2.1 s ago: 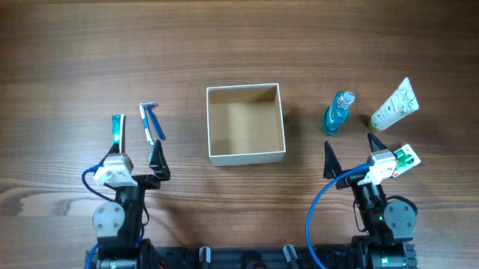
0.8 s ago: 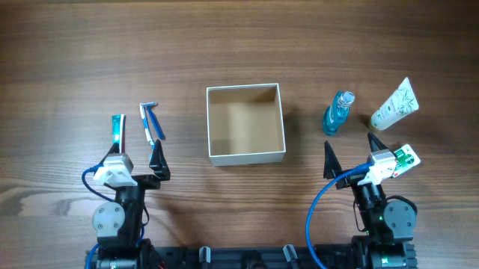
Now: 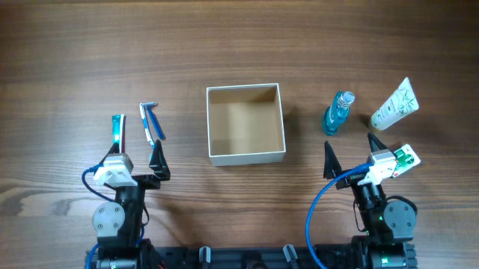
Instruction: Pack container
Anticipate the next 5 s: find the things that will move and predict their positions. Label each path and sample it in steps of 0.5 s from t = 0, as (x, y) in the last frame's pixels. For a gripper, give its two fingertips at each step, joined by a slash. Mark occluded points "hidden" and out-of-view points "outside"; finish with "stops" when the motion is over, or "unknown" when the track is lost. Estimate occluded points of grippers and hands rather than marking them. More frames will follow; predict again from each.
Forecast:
blue mouthwash bottle: (338, 113) (338, 113) (338, 113) (338, 113) (338, 113) (338, 113) (338, 113) (338, 113) (337, 112) (328, 102) (294, 87)
robot's left gripper: (118, 144)/(156, 142) (118, 144)/(156, 142) (118, 144)/(157, 142) (120, 144)/(156, 140) (109, 140)/(146, 127) (112, 141)/(150, 123) stops
robot's right gripper: (328, 143)/(367, 134) (328, 144)/(367, 134) (328, 143)/(367, 134) (330, 141)/(367, 135) (333, 113)/(373, 112) (327, 99)/(364, 100) (326, 107)/(356, 111) (327, 102)/(353, 106) (334, 104)/(347, 106) (334, 106)/(347, 108) (284, 73)/(300, 71)

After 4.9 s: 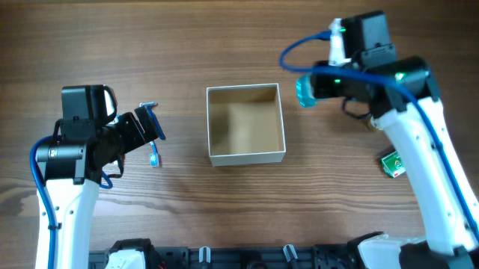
blue mouthwash bottle: (314, 87) (242, 90) (231, 102) (228, 105) stops
robot's right gripper: (308, 76)/(324, 75) (238, 87)/(253, 84) (224, 97)/(237, 96) (222, 99)/(238, 97) (223, 105)/(245, 101) (247, 91)/(281, 83) (416, 69)/(461, 89) (399, 92)/(438, 106) (386, 94)/(401, 98) (392, 95)/(393, 96) (392, 95)/(394, 96)

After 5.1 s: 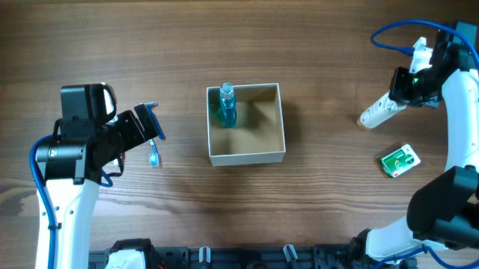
white lotion tube: (385, 107) (341, 103) (297, 99) (261, 96) (258, 95) stops
robot's right gripper: (391, 95)/(393, 95) (366, 74)/(368, 74) (278, 91)/(280, 90) (263, 94)/(265, 93) (253, 92)/(267, 89) (251, 92)/(268, 88) (262, 80)/(287, 77) (403, 82)/(431, 118) (406, 128)/(424, 162) (399, 135)/(418, 167) (386, 146)/(405, 176)

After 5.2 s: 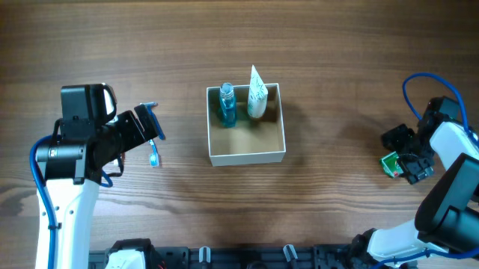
green soap box: (400, 161) (398, 158) (397, 158) (391, 123) (331, 106) (276, 119) (263, 129) (259, 131) (257, 132) (255, 134) (254, 134)
robot's left gripper: (114, 139)/(151, 121) (114, 139)/(151, 121) (114, 139)/(151, 121) (114, 139)/(151, 121) (114, 139)/(151, 121) (114, 139)/(151, 121) (114, 139)/(151, 121) (114, 139)/(151, 121) (114, 139)/(151, 121) (114, 139)/(151, 121) (97, 147)/(134, 126)
robot's right gripper: (385, 146)/(404, 175) (389, 151)/(400, 168) (389, 152)/(398, 166) (388, 121)/(400, 134) (317, 100)/(335, 91) (266, 134)/(274, 115) (261, 141)/(268, 124) (261, 142)/(268, 125) (261, 141)/(268, 125) (276, 117)/(300, 99) (348, 99)/(384, 105)

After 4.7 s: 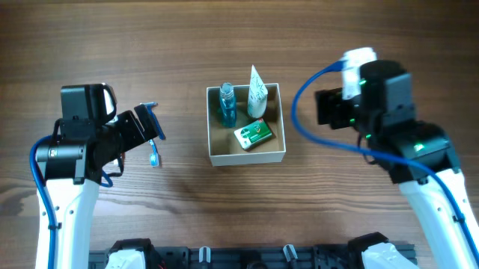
robot's left gripper: (114, 139)/(151, 121) (57, 150)/(90, 120) (84, 147)/(114, 124) (103, 137)/(135, 122) (103, 144)/(135, 130) (104, 145)/(136, 131) (116, 143)/(130, 136) (120, 144)/(127, 140) (123, 143)/(123, 143) (114, 130)/(115, 129) (184, 92)/(185, 93)
robot's right gripper: (316, 94)/(355, 86) (345, 105)/(379, 113) stops

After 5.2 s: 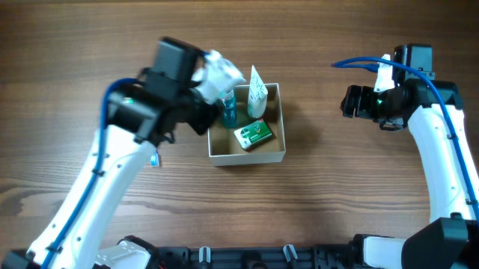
robot's left gripper: (219, 105)/(220, 105) (243, 123)/(243, 124) (235, 124)/(244, 142) (163, 93)/(201, 116) (108, 131)/(144, 122) (116, 138)/(149, 126) (114, 138)/(146, 125) (123, 143)/(156, 131) (120, 145)/(153, 133) (131, 145)/(148, 138) (139, 142)/(142, 141)

